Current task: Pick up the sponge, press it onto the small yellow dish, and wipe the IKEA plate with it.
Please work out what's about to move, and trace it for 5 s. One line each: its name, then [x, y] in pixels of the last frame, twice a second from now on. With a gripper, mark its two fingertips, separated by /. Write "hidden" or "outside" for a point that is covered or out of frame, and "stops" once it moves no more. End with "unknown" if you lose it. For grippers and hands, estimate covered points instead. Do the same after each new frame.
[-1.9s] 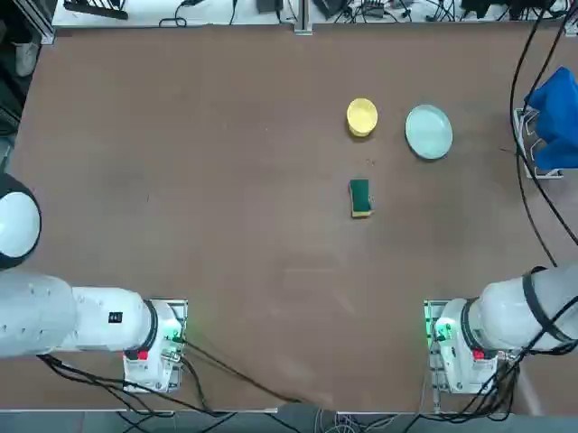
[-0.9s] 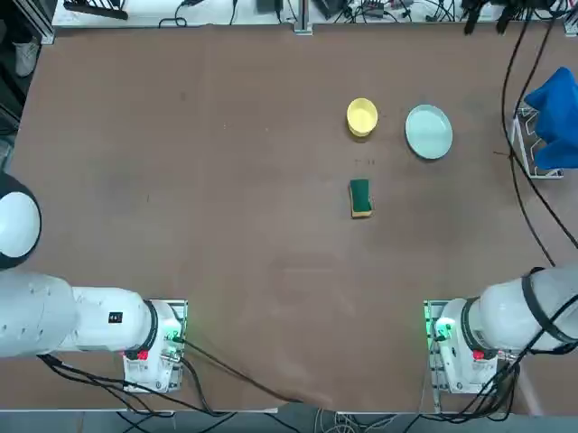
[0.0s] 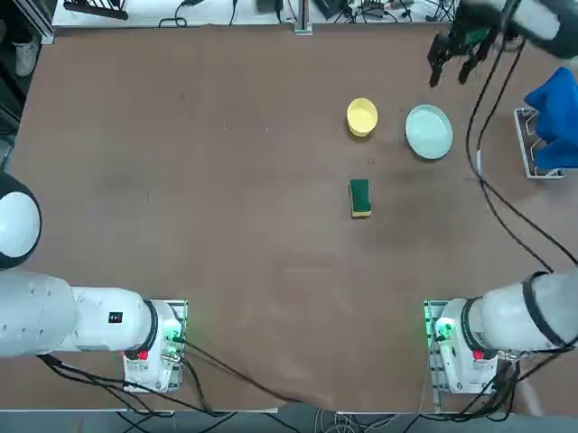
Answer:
right gripper: [433, 87]/[461, 84] [408, 132]/[435, 132] [385, 146]/[411, 146] [362, 169]/[387, 169] [356, 182]/[381, 182] [351, 192]/[375, 192] [349, 199]/[373, 199] [349, 202]/[370, 202] [349, 204]/[368, 204] [351, 203]/[366, 203] [354, 201]/[365, 201]

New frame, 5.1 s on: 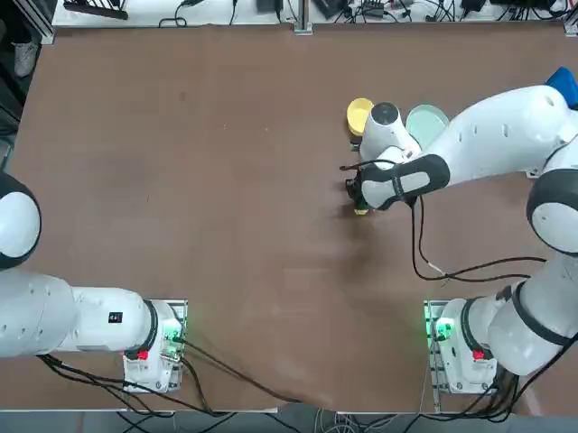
green and yellow sponge: [359, 196] [361, 192] [367, 173] [373, 148] [376, 129] [378, 111] [374, 111] [370, 114] [367, 117] stops
right gripper: [354, 200]/[365, 200] [356, 196]/[367, 196] [362, 176]/[373, 176] [368, 151]/[379, 150] [372, 133]/[382, 130] [375, 115]/[385, 111] [371, 115]/[381, 111] [367, 118]/[377, 115] [363, 121]/[373, 117] [361, 123]/[371, 120] [359, 125]/[369, 121]

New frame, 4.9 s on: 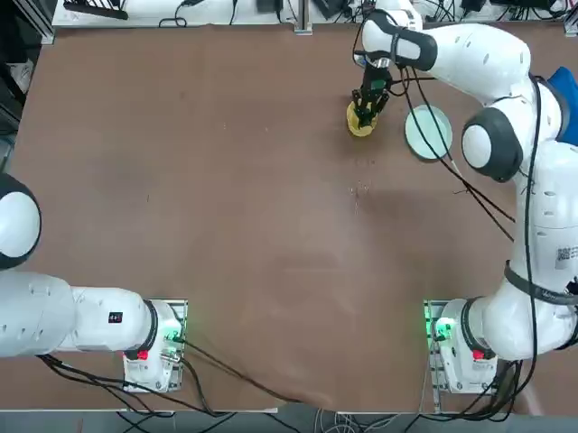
green and yellow sponge: [364, 120] [364, 120] [363, 123] [363, 123] [363, 123] [363, 123] [363, 122] [365, 111] [368, 98] [378, 102] [406, 99]
right gripper: [359, 124]/[369, 121] [359, 125]/[369, 122] [359, 128]/[368, 124] [359, 128]/[368, 124] [359, 128]/[368, 124] [359, 128]/[368, 124] [359, 127]/[368, 124] [361, 115]/[371, 112] [364, 103]/[373, 99] [375, 106]/[384, 102] [403, 103]/[412, 99]

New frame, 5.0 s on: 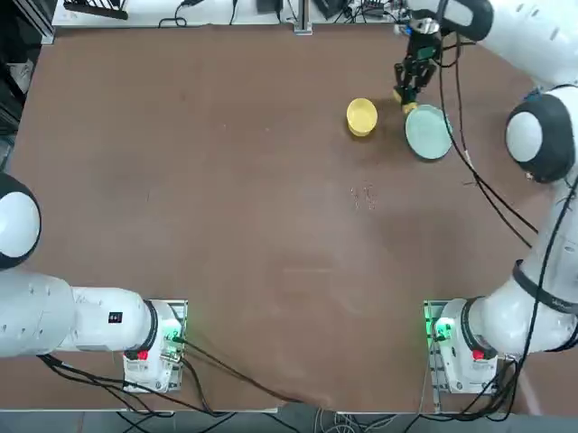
green and yellow sponge: [406, 99] [422, 108] [427, 129] [432, 140] [436, 143] [439, 143] [437, 137] [436, 130] [429, 126] [421, 126] [420, 132]
right gripper: [403, 103]/[412, 99] [418, 113]/[427, 109] [424, 134]/[433, 130] [428, 145]/[437, 142] [432, 147]/[441, 143] [435, 146]/[443, 143] [434, 141]/[442, 137] [432, 135]/[440, 131] [426, 131]/[434, 127] [417, 131]/[425, 127] [416, 137]/[425, 133]

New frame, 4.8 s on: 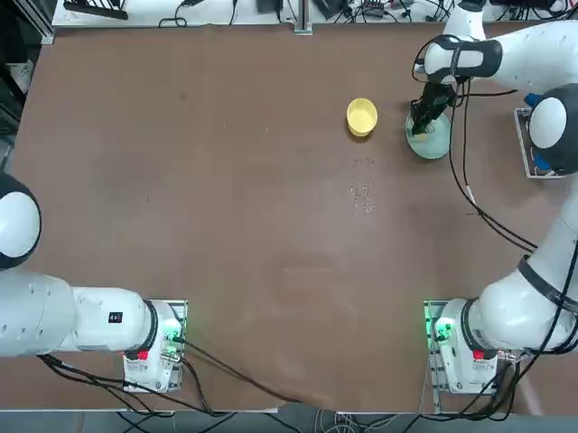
green and yellow sponge: [418, 127] [422, 136] [429, 143] [438, 146] [440, 139] [433, 130] [424, 126] [418, 129] [415, 134] [423, 143] [431, 147]
right gripper: [414, 132]/[423, 128] [418, 141]/[427, 138] [424, 148]/[433, 144] [433, 151]/[443, 147] [436, 143]/[444, 139] [429, 135]/[438, 131] [419, 131]/[428, 127] [413, 134]/[422, 130] [410, 139]/[419, 135] [418, 149]/[427, 145] [427, 152]/[436, 149]

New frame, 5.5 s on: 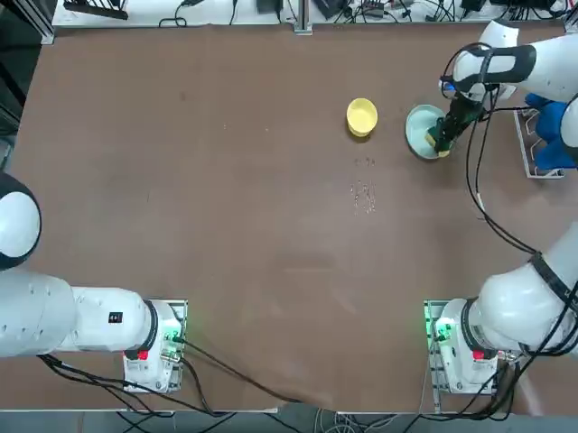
green and yellow sponge: [439, 143] [441, 132] [434, 121] [427, 115] [426, 107] [427, 107] [408, 131] [377, 159] [360, 181] [355, 193] [350, 202]
right gripper: [435, 147]/[443, 143] [437, 136]/[445, 133] [431, 126]/[439, 123] [424, 120]/[432, 117] [423, 112]/[432, 109] [423, 112]/[432, 108] [404, 136]/[413, 134] [372, 163]/[382, 163] [356, 186]/[366, 186] [350, 198]/[361, 198] [346, 207]/[357, 207]

